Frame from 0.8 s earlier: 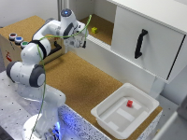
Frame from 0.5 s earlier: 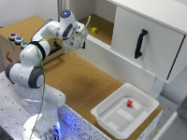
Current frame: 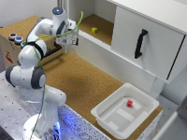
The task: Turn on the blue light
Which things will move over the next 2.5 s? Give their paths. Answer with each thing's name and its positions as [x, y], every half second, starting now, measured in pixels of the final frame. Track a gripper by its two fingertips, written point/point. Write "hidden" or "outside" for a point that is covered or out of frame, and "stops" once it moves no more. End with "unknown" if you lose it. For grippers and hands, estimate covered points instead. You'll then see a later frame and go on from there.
gripper: [72, 36]/[62, 34] [53, 31]/[41, 30] [32, 26]/[20, 27] [23, 24]/[12, 26] [19, 25]/[13, 26] [17, 28]/[17, 28]

